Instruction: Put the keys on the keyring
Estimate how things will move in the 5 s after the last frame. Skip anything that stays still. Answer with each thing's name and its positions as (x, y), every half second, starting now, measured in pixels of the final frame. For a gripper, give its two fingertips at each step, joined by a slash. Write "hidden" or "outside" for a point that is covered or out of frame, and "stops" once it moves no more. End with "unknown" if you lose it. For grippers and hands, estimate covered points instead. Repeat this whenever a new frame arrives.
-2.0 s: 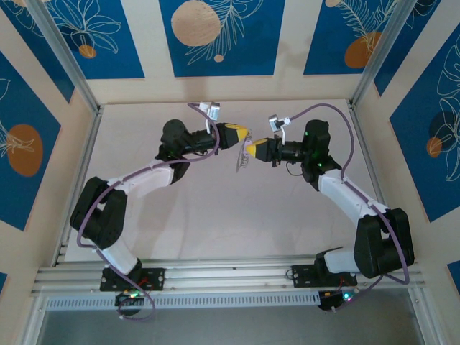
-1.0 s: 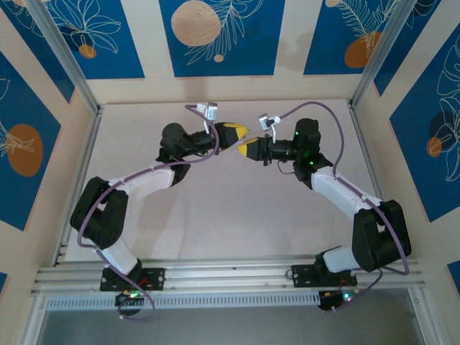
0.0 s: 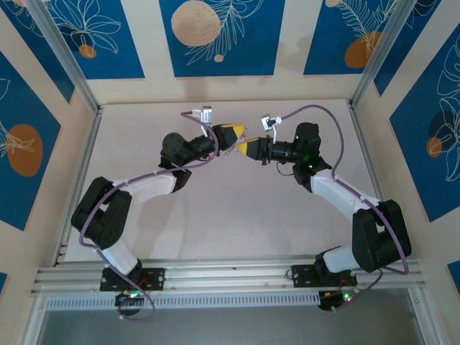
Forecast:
large metal keyring with small rings: (232, 144) (230, 141) (242, 150) (247, 153) (249, 154) (244, 155) (252, 154) stops
key with purple tag: (240, 145) (237, 145) (247, 145) (250, 146) (252, 146) (252, 147) (253, 146) stops
robot's right gripper: (239, 145)/(239, 145) (234, 144)/(234, 144) (244, 148)/(245, 145) (264, 150)/(267, 147) (262, 134)/(264, 133) (256, 131)/(258, 130) (253, 132)/(254, 132) (252, 132)/(252, 131) (252, 135)/(253, 134) (253, 135)/(254, 134) (257, 136)/(258, 136)

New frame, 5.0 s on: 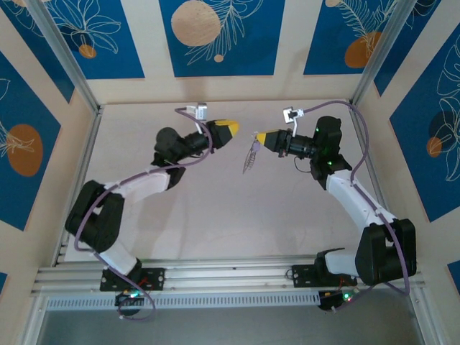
large metal keyring with small rings: (250, 155) (248, 150) (252, 147) (246, 146) (241, 144) (236, 145) (237, 144) (239, 143) (236, 145) stops
key with purple tag: (257, 145) (255, 142) (254, 139) (250, 138) (245, 136) (242, 136) (242, 135) (242, 135) (242, 135) (242, 139) (244, 139)
robot's left gripper: (237, 123)/(238, 125) (230, 124)/(233, 129) (229, 130)/(233, 136) (231, 118)/(232, 121) (233, 121)/(234, 123) (235, 122)/(235, 123) stops
robot's right gripper: (257, 136)/(257, 136) (256, 131)/(256, 131) (254, 130)/(254, 130) (250, 126)/(250, 126) (242, 127)/(242, 127) (241, 127)/(241, 127) (241, 127)/(241, 127) (240, 126)/(240, 126) (240, 125)/(240, 125) (240, 127)/(240, 127) (246, 128)/(246, 128)

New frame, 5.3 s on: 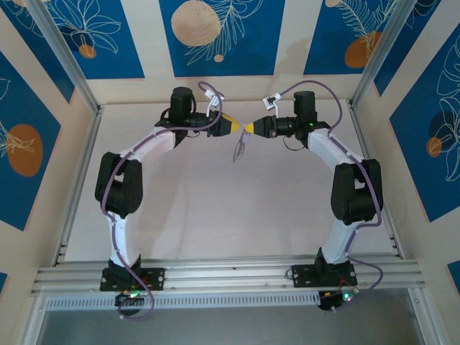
large metal keyring with small rings: (240, 145) (239, 145) (239, 148) (240, 149) (247, 142) (244, 141) (244, 143) (244, 146) (240, 144) (235, 140) (231, 135)
key with purple tag: (246, 137) (245, 137) (244, 139) (244, 139) (249, 135) (249, 134) (249, 136) (249, 139) (244, 142) (240, 141) (237, 140)
robot's left gripper: (239, 125)/(240, 127) (242, 127)/(242, 129) (242, 130)/(242, 130) (243, 129)/(243, 129) (246, 124)/(246, 124) (247, 122)/(247, 122) (248, 124)/(248, 124) (248, 125)/(248, 125) (246, 125)/(246, 125) (243, 126)/(243, 126) (241, 125)/(241, 125)
robot's right gripper: (246, 128)/(246, 128) (245, 128)/(245, 128) (243, 129)/(243, 129) (242, 129)/(242, 129) (256, 127)/(257, 127) (255, 137)/(257, 135) (250, 137)/(251, 134) (249, 136)/(249, 136) (242, 139)/(242, 139) (239, 140)/(239, 140) (238, 137)/(238, 137)

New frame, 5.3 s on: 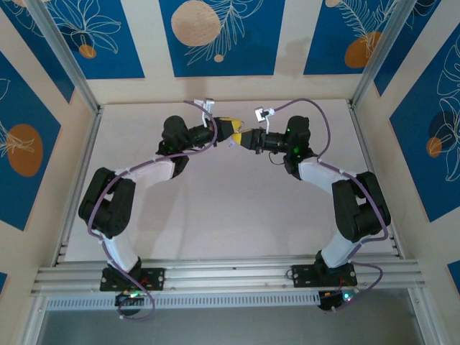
large metal keyring with small rings: (228, 133) (228, 134) (229, 135) (239, 140) (247, 142) (246, 141) (245, 142) (246, 143) (247, 145) (252, 142) (254, 135)
key with purple tag: (234, 139) (235, 139) (237, 138) (243, 134) (250, 132) (250, 133) (249, 133) (250, 134) (251, 135) (254, 134) (256, 127)
robot's left gripper: (241, 123)/(241, 123) (241, 121)/(241, 121) (242, 120)/(242, 120) (242, 120)/(242, 120) (244, 120)/(244, 120) (246, 120)/(246, 120) (246, 120)/(246, 120) (246, 121)/(246, 121) (247, 122)/(247, 122) (244, 121)/(245, 121) (230, 107)/(231, 109)
robot's right gripper: (232, 137)/(232, 136) (234, 136)/(234, 135) (236, 135)/(237, 135) (239, 135)/(239, 134) (262, 132)/(264, 132) (261, 121)/(262, 121) (250, 117)/(251, 117) (248, 117)/(249, 117) (250, 120)/(250, 120) (255, 121)/(256, 121) (256, 107)/(256, 107)

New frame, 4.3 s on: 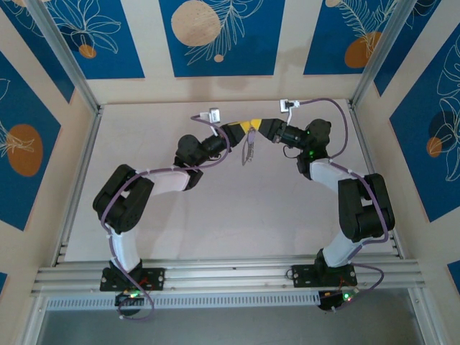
large metal keyring with small rings: (248, 147) (258, 135) (247, 134) (247, 134) (242, 138) (237, 141) (238, 139) (241, 137) stops
key with purple tag: (252, 137) (257, 129) (254, 124) (251, 127) (247, 129) (244, 131) (243, 130) (243, 129) (243, 129) (244, 129) (247, 130)
robot's left gripper: (248, 123)/(248, 123) (229, 107)/(231, 108) (233, 110)/(235, 113) (237, 111)/(239, 114) (236, 116)/(237, 119) (237, 117)/(238, 119) (238, 116)/(238, 117) (238, 118)/(238, 118) (239, 117)/(239, 118) stops
robot's right gripper: (253, 121)/(253, 121) (257, 114)/(257, 114) (252, 108)/(252, 108) (247, 110)/(247, 110) (243, 116)/(243, 116) (240, 117)/(240, 117) (240, 115)/(240, 115) stops

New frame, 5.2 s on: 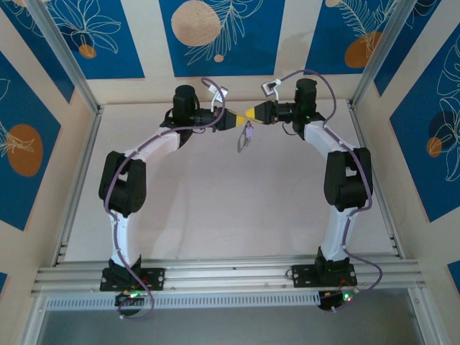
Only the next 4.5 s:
large metal keyring with small rings: (245, 136) (243, 133) (239, 129) (237, 125) (235, 122) (234, 120) (236, 119) (233, 116) stops
key with purple tag: (249, 132) (249, 124) (244, 117) (242, 114) (240, 110) (239, 108) (239, 108) (239, 103) (238, 106) (237, 109)
robot's left gripper: (245, 120)/(245, 120) (244, 114)/(244, 114) (240, 107)/(240, 107) (235, 98)/(235, 98) stops
robot's right gripper: (246, 113)/(245, 114) (259, 109)/(259, 111) (253, 101)/(253, 103) (247, 101)/(246, 103) (241, 103)/(241, 104) (240, 105)/(240, 105) (240, 108)/(239, 109) (239, 109)/(239, 109) (237, 110)/(237, 110) (237, 116)/(237, 117)

